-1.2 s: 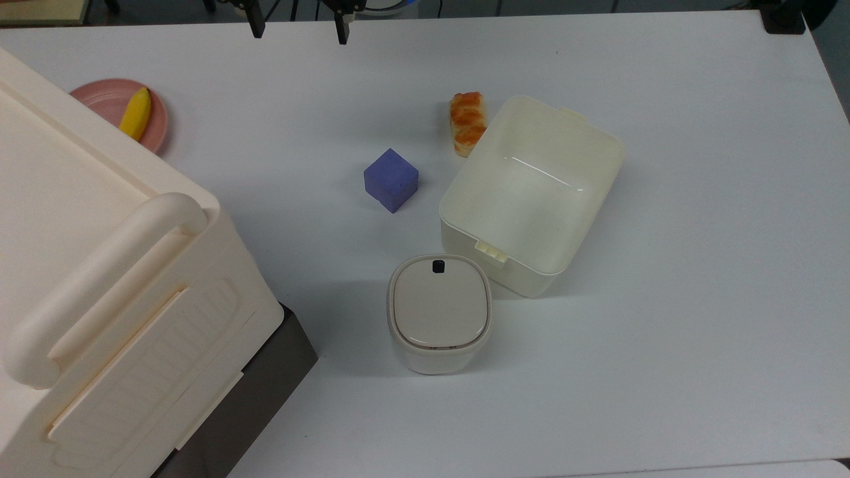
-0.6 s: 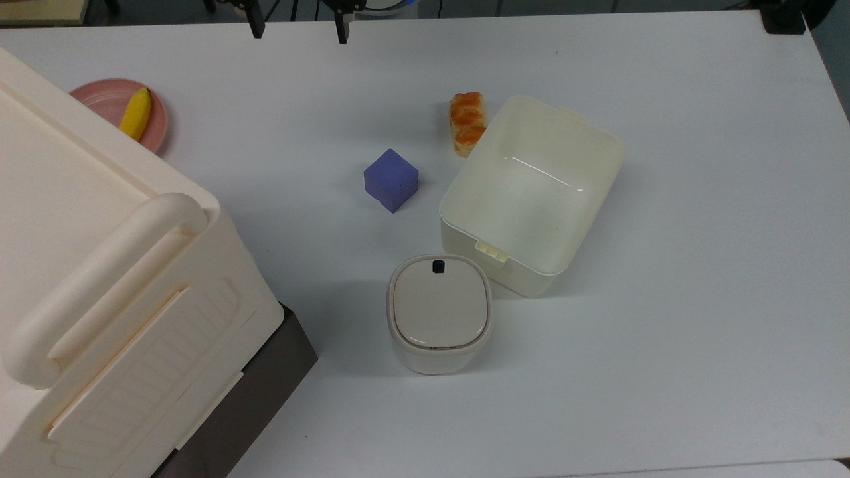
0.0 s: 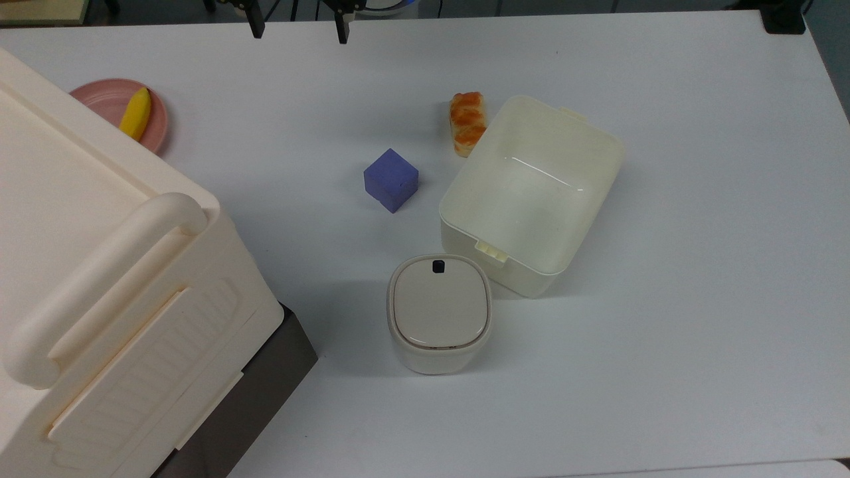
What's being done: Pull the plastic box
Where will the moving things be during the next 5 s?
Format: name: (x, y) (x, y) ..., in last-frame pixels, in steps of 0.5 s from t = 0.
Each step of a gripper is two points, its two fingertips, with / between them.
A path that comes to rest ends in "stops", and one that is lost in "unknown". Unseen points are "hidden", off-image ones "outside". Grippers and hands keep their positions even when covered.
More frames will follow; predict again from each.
translucent cream plastic box: (530, 195) (530, 195) (530, 195) (530, 195) (530, 195) (530, 195) (530, 195) (530, 195) (524, 190) (503, 182) (481, 177)
golden bread roll: (467, 125) (467, 125) (467, 125) (467, 125) (467, 125) (467, 125) (467, 125) (467, 125) (466, 122) (455, 121) (446, 122)
gripper: (264, 32)/(340, 37) (270, 36)/(346, 40) (290, 54)/(364, 39) (382, 87)/(429, 44) (466, 146)/(496, 100) (466, 173)/(493, 127) (482, 186)/(504, 139) (482, 195)/(502, 148) (465, 191)/(486, 145) (450, 173)/(472, 129) (413, 168)/(440, 125)

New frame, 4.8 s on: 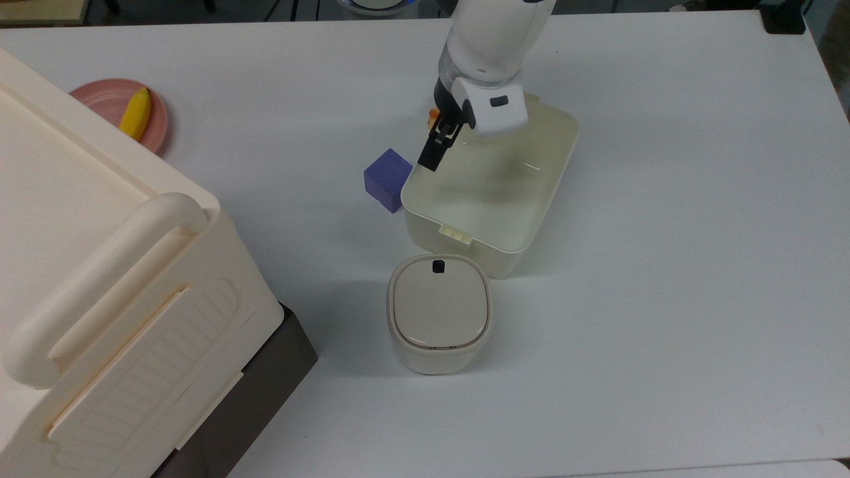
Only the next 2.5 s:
translucent cream plastic box: (487, 178) (473, 175) stops
gripper: (431, 168)/(456, 124) (407, 168)/(435, 126) (433, 155)/(482, 130) (382, 79)/(454, 90) (294, 23)/(368, 40) (283, 22)/(357, 33)

